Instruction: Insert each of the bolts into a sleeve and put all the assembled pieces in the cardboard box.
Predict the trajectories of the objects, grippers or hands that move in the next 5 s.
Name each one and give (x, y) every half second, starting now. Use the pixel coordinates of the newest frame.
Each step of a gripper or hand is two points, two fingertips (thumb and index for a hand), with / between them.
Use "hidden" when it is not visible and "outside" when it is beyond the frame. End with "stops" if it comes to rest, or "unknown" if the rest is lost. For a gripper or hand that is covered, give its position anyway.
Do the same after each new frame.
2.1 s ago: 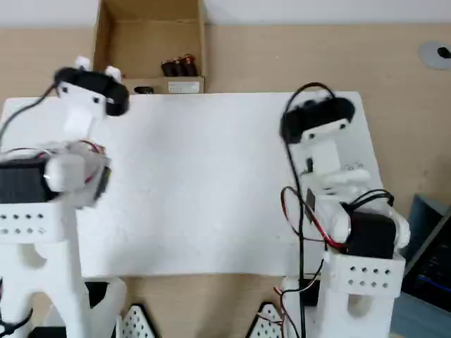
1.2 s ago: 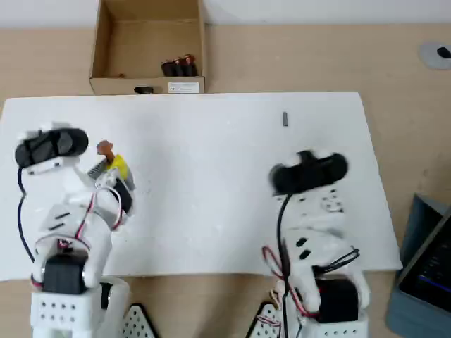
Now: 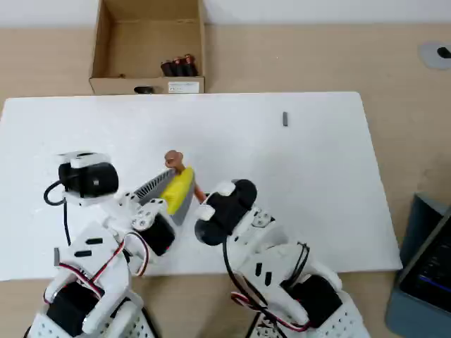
copper-colored bolt: (187, 177) (190, 177) (193, 175) (195, 178) (194, 186) (199, 200) (207, 203) (209, 206) (235, 189) (257, 182) hidden
left gripper: (175, 170)/(190, 167) (179, 168)/(194, 166) (182, 165)/(196, 164) (184, 169)/(198, 167) (184, 181)/(199, 178) (190, 197)/(206, 197) (190, 193)/(207, 205) (162, 174)/(170, 176) (110, 175)/(115, 175) (109, 193)/(114, 193) (113, 196)/(118, 196)
right gripper: (207, 210)/(220, 199) (207, 209)/(220, 199) (207, 209)/(220, 199) (207, 209)/(220, 199) (207, 210)/(219, 199) (205, 212)/(218, 201) (207, 211)/(220, 200) (207, 211)/(220, 200) (233, 198)/(246, 189) (254, 192)/(268, 184) (254, 157)/(269, 150)

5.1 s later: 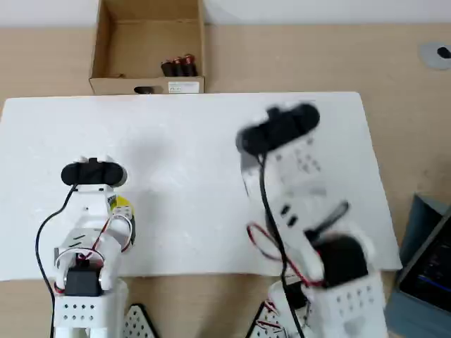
right gripper: (253, 149)/(268, 142) (229, 77)/(244, 71) (203, 57)/(217, 51) (177, 51)/(190, 46) (178, 66)/(191, 61) (178, 68)/(197, 61) (178, 66)/(198, 60) (197, 63)/(217, 57) (249, 65)/(269, 59) (285, 88)/(305, 82) (297, 144)/(317, 139)

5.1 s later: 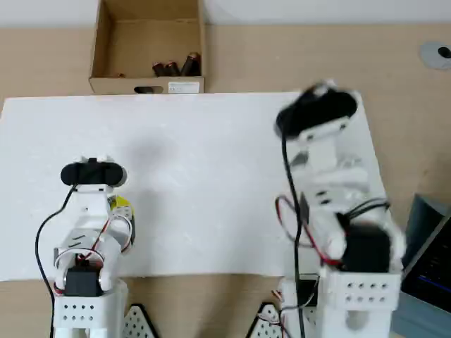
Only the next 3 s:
right gripper: (300, 155)/(319, 150) (281, 192)/(300, 187) (274, 208)/(291, 202) stops
human hand: outside outside outside outside (409, 335)/(414, 292) (410, 332)/(416, 289) (412, 327)/(421, 285)

